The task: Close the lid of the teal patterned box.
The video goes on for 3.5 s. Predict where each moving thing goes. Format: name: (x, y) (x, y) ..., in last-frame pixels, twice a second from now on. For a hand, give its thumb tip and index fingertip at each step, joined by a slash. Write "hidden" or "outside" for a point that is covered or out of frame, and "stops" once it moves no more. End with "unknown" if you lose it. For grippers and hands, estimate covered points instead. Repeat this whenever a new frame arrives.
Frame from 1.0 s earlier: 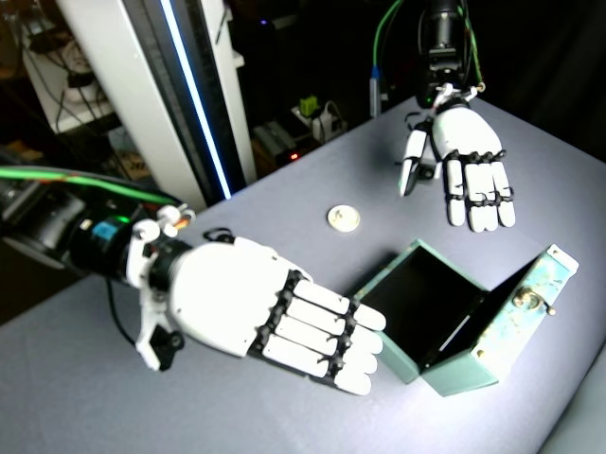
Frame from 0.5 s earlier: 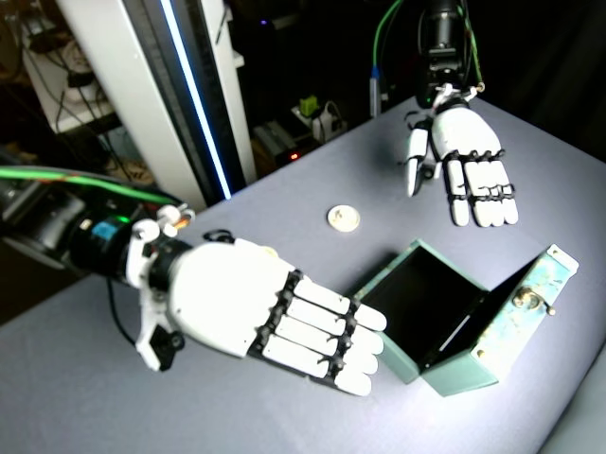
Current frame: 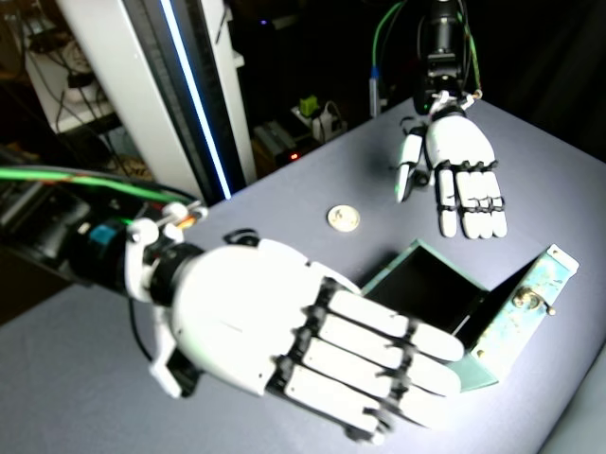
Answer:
teal patterned box: (462, 319) (462, 319) (458, 316) (453, 312) (446, 307) (437, 301) (433, 301) (429, 303)
left robot hand: (359, 291)/(460, 351) (431, 310)/(557, 392) (439, 305)/(538, 374) (447, 301)/(519, 357) (426, 284)/(484, 331) (384, 260)/(440, 300) (351, 247)/(413, 290) (321, 236)/(391, 284)
right robot hand: (400, 200)/(449, 235) (395, 214)/(442, 253) (395, 215)/(442, 255) (396, 216)/(442, 256) (393, 213)/(438, 252) (387, 206)/(430, 244) (384, 189)/(428, 222) (382, 170)/(426, 197)

